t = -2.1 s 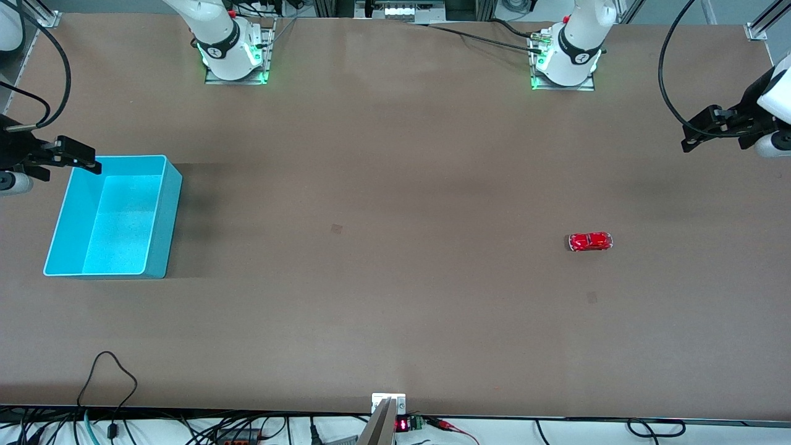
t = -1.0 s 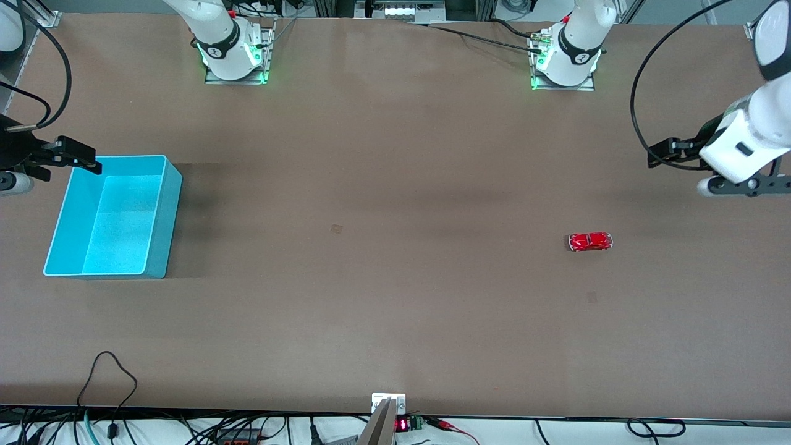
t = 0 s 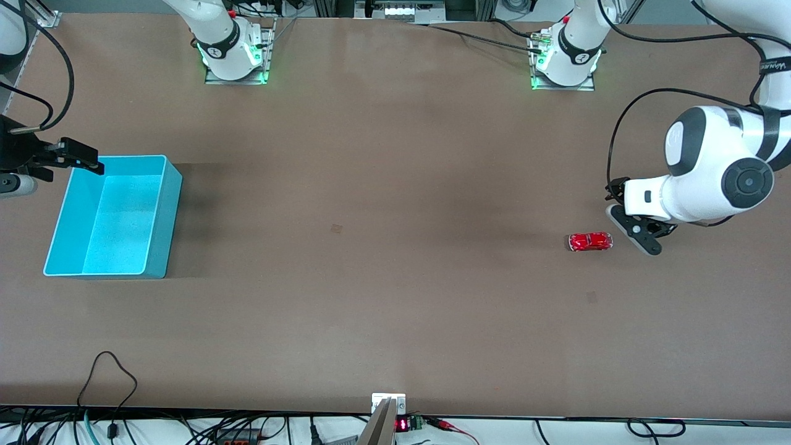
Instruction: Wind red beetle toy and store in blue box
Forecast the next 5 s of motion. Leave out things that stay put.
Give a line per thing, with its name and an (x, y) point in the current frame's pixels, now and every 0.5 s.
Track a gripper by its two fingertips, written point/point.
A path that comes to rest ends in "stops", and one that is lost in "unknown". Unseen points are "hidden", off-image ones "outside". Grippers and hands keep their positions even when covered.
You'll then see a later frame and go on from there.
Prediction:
red beetle toy car: (590, 241) (590, 241) (590, 241) (590, 241) (590, 241) (590, 241) (590, 241) (597, 242) (613, 241) (637, 239) (595, 239)
robot's left gripper: (610, 197)/(636, 224) (610, 206)/(623, 240) (604, 221)/(612, 253) (596, 221)/(603, 251) (593, 223)/(599, 251) (591, 231)/(595, 250) (592, 234)/(595, 248) (595, 234)/(598, 248) (619, 233)/(623, 247) (648, 231)/(652, 246) (632, 214)/(630, 247)

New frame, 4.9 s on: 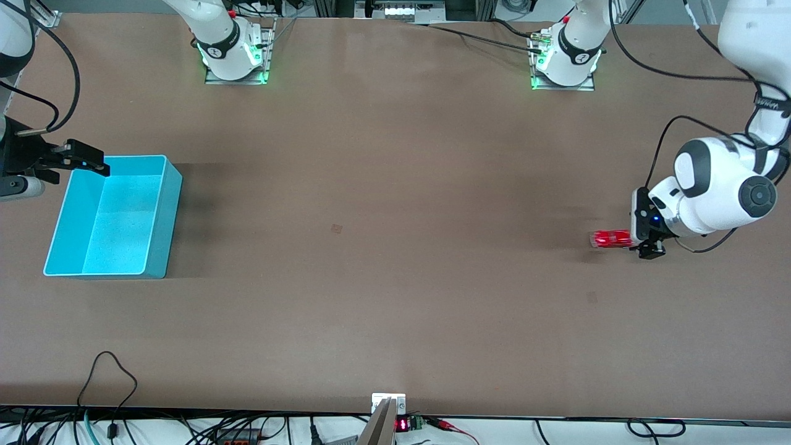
red beetle toy car: (613, 239) (478, 241) (308, 242) (244, 241) (196, 240) (196, 240) (196, 240) (196, 240) (197, 240) (197, 243) (173, 237)
robot's left gripper: (633, 215)/(632, 248) (615, 200)/(617, 236) (605, 213)/(630, 244) (640, 234)/(682, 251) (688, 211)/(733, 207) (683, 183)/(729, 180) (679, 174)/(724, 171) (682, 169)/(729, 167) (683, 165)/(730, 163) (688, 165)/(736, 163) (693, 165)/(740, 162)
robot's right gripper: (64, 181)/(109, 174) (64, 181)/(109, 174) (69, 184)/(113, 177) (80, 190)/(123, 183) (109, 196)/(148, 187) (145, 210)/(178, 193) (168, 229)/(183, 198) (191, 247)/(196, 217) (200, 252)/(204, 224) (199, 249)/(202, 234) (189, 254)/(199, 239)

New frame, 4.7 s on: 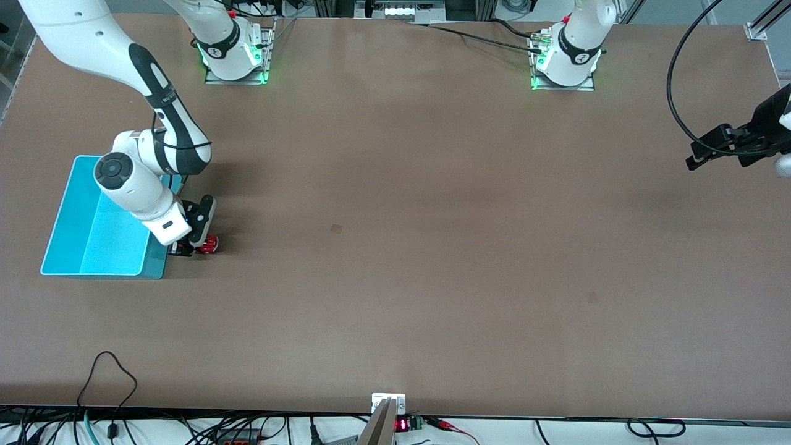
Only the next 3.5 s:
red beetle toy car: (198, 244) (155, 232) (121, 213) (117, 198) (132, 195) stops
robot's right gripper: (199, 253)/(204, 238) (165, 246)/(179, 232) (109, 211)/(127, 206) (111, 202)/(128, 202) (129, 200)/(144, 201) (113, 202)/(143, 205) (67, 200)/(103, 202) (43, 178)/(89, 178)

